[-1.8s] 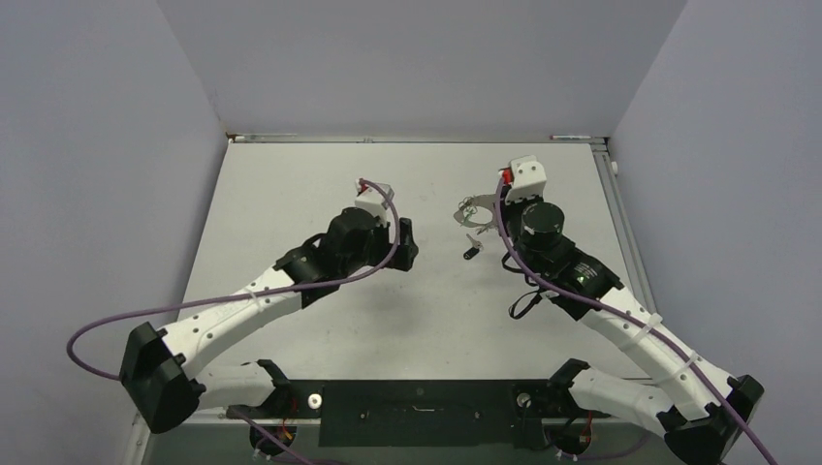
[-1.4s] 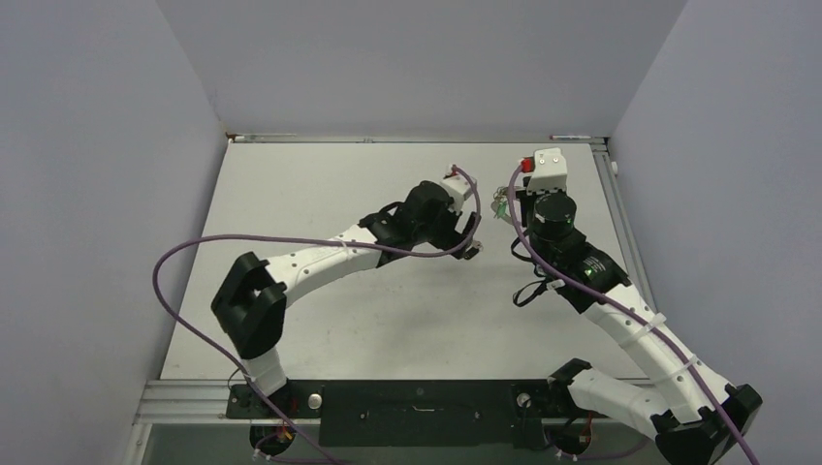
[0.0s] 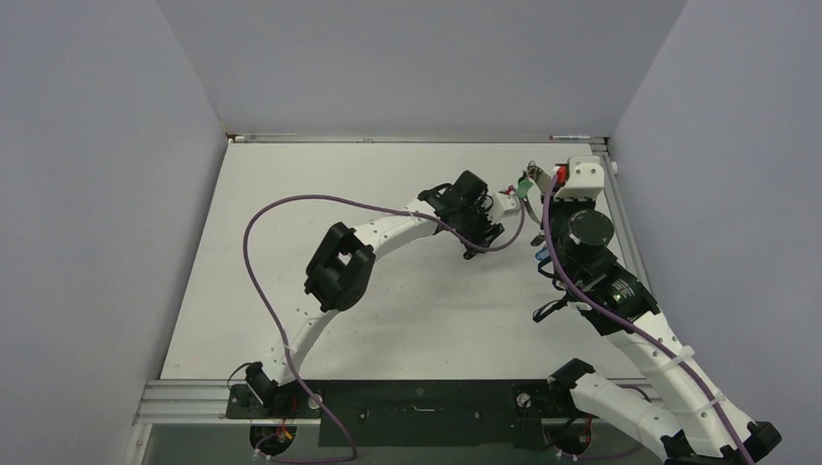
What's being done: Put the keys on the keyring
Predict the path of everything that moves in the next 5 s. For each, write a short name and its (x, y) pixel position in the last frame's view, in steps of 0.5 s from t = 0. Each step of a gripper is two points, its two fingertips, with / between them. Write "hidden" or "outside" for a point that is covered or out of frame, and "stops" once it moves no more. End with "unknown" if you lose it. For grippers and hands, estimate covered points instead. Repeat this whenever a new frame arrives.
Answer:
metal keyring plate with rings: (538, 190) (528, 199) (523, 205) (519, 208) (517, 207) (520, 208) (520, 208) (519, 208) (518, 208) (515, 209) (499, 214)
key with black tag: (473, 248) (473, 248) (467, 254) (454, 266) (453, 268) (453, 268) hidden hidden hidden hidden hidden
key with green tag: (524, 189) (512, 200) (511, 205) (509, 210) (506, 211) (504, 213) (505, 212) (510, 210) (510, 211) (506, 211) (491, 218)
key with blue tag: (541, 250) (536, 238) (537, 242) (531, 238) (529, 240) (530, 239) (532, 240) (537, 244) (534, 242) (530, 241) (516, 243)
robot's left gripper: (478, 237)/(485, 251) (478, 245)/(482, 253) (473, 249)/(474, 250) (432, 269)/(434, 270) (424, 256)/(435, 269) (458, 240)/(465, 258) (458, 252)/(462, 266) (459, 258)/(460, 263) (456, 263)/(456, 265) (434, 273)/(435, 275) (421, 263)/(423, 265)
robot's right gripper: (556, 185)/(561, 184) (553, 184)/(557, 184) (549, 186)/(554, 185) (545, 186)/(550, 185) (543, 187)/(547, 186) (545, 186)/(550, 186) (545, 187)/(550, 186) (545, 187)/(550, 186) (545, 187)/(549, 186) (542, 187)/(546, 186) (522, 193)/(526, 192)

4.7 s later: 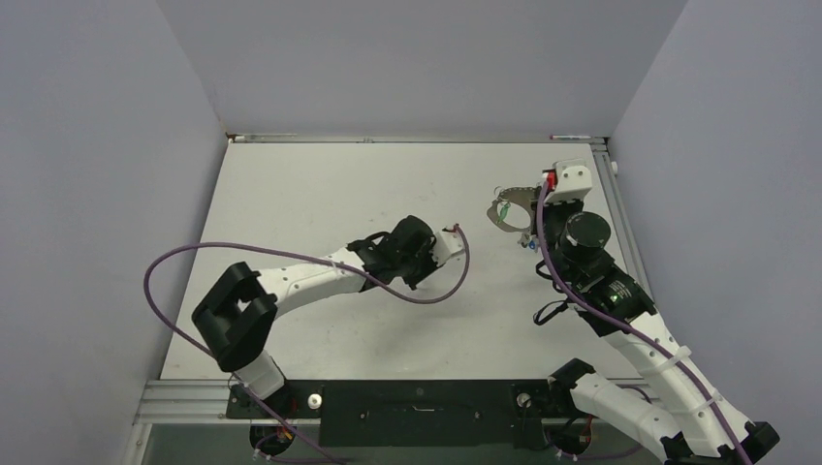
metal keyring plate with rings: (512, 209) (485, 223) (460, 242) (462, 246) (472, 243) stops
key with green tag: (503, 212) (475, 227) (452, 246) (457, 250) (463, 247) (465, 242) (466, 242) (465, 244) (465, 245) (470, 249) (464, 245)
key with blue tag: (529, 241) (500, 249) (472, 263) (472, 270) (482, 266) (487, 255) (487, 257) (485, 263) (491, 263) (492, 267) (487, 262)
robot's left gripper: (426, 271)/(427, 273) (407, 268)/(408, 271) (393, 290)/(393, 293) (402, 277)/(403, 279) (407, 285)/(407, 287) (412, 292)/(411, 316) (389, 259)/(408, 287) (384, 290)/(399, 300) (387, 303)/(398, 309) (390, 307)/(399, 312) (395, 306)/(401, 309)
robot's right gripper: (537, 188)/(541, 188) (502, 200)/(506, 198) (467, 226)/(471, 223) (481, 224)/(484, 222) (491, 220)/(495, 219) stops

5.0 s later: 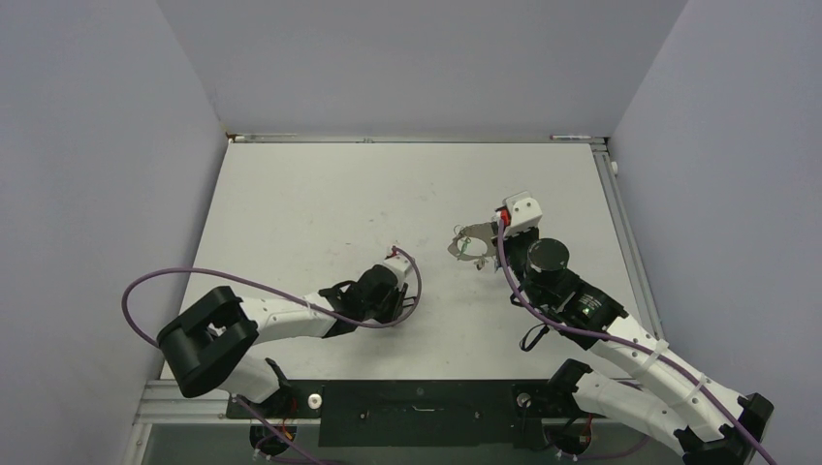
metal keyring plate with rings: (473, 241) (473, 241) (468, 248) (452, 257) (430, 279) (412, 309) (405, 327) (403, 337) (400, 340) stops
key with black tag: (406, 302) (408, 302) (403, 302) hidden (369, 293) (374, 302) (381, 312) (385, 319) (387, 323) stops
key with green tag: (464, 245) (464, 245) (461, 254) (443, 264) (422, 288) (403, 321) (401, 348) (405, 364) (404, 369) stops
key with blue tag: (487, 262) (488, 261) (483, 269) (466, 272) (442, 289) (413, 319) (400, 340) (396, 348) stops
robot's left gripper: (395, 306)/(401, 309) (400, 306)/(402, 307) (398, 297)/(400, 299) (378, 284)/(379, 287) (372, 285)/(373, 288) (374, 298)/(375, 300) (378, 305)/(379, 308) (384, 316)/(384, 319) (385, 319)/(385, 322) stops
robot's right gripper: (493, 223)/(497, 221) (493, 223)/(497, 221) (487, 224)/(491, 222) (464, 233)/(467, 230) (435, 254)/(437, 250) (412, 290)/(413, 286) (405, 319)/(405, 315) (402, 326)/(401, 322) (396, 334)/(395, 330) stops

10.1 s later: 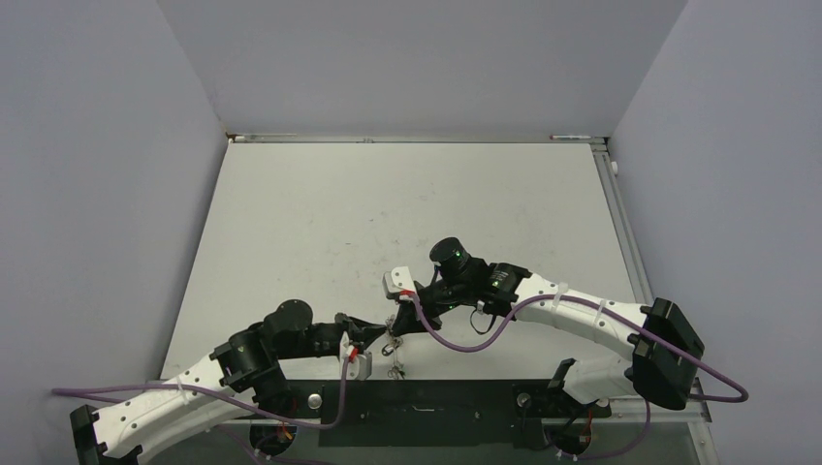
metal keyring plate with rings: (393, 342) (393, 342) (392, 341) (392, 338) (393, 334) (393, 329) (394, 324) stops
key with black tag: (388, 329) (388, 329) (387, 345) (387, 350) (391, 352) (389, 351) (389, 346) stops
key with green tag: (396, 371) (397, 370) (394, 365) (395, 363) (400, 358) (398, 349) stops
key with blue tag: (390, 347) (390, 347) (396, 337) (395, 340) (396, 343) (400, 337) stops
robot's left gripper: (386, 327)/(386, 330) (386, 327)/(386, 330) (387, 326)/(387, 329) (386, 322)/(386, 334) (383, 305)/(386, 323) (381, 295)/(385, 310) (383, 295)/(387, 314) (388, 300)/(391, 314) (390, 303)/(392, 310) stops
robot's right gripper: (393, 334)/(392, 331) (393, 333)/(392, 329) (392, 327)/(391, 323) (391, 325)/(390, 321) (395, 321)/(395, 317) (396, 313)/(396, 308) (396, 308)/(396, 303) (394, 307)/(394, 303) (393, 309)/(393, 305) (393, 310)/(392, 305) (395, 309)/(396, 298)

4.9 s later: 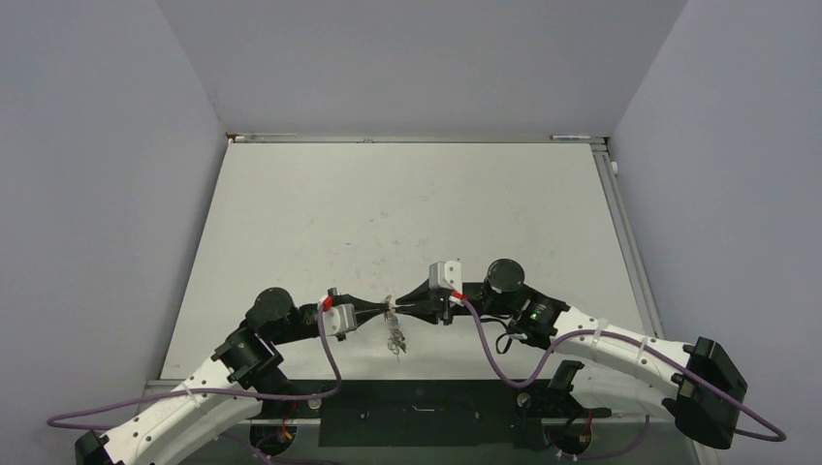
metal keyring plate with rings: (393, 322) (389, 320) (393, 323) (394, 322) (393, 322) (392, 327) (395, 322) (395, 312) (398, 309) (400, 298) (409, 296)
key with black tag: (394, 344) (397, 343) (401, 344) (397, 339) (389, 333) (381, 333) (387, 329) (394, 321) (389, 309) (393, 302) (421, 314)
key with green tag: (401, 346) (402, 340) (405, 342) (399, 338) (386, 333) (373, 335) (380, 332) (386, 323) (383, 313) (388, 294) (397, 303)
key with blue tag: (397, 333) (390, 330) (389, 330) (388, 327) (386, 321) (382, 317) (381, 309) (379, 301) (378, 294) (387, 284) (417, 306)
robot's left gripper: (388, 304)/(389, 308) (387, 304)/(387, 307) (388, 308)/(388, 311) (387, 309)/(388, 312) (387, 308)/(388, 311) (386, 307)/(387, 310) (382, 294)/(388, 313) (381, 287)/(388, 307) (378, 277)/(389, 304) (357, 253)/(382, 291) (371, 251)/(390, 293)
robot's right gripper: (395, 309)/(395, 301) (396, 309)/(400, 274) (390, 319)/(390, 293) (387, 315)/(387, 301) (387, 311)/(387, 300) (388, 309)/(388, 304) (392, 308)/(392, 304) (395, 301)/(395, 297) (396, 298)/(397, 293) (399, 286)/(401, 282) (412, 272)/(415, 268)

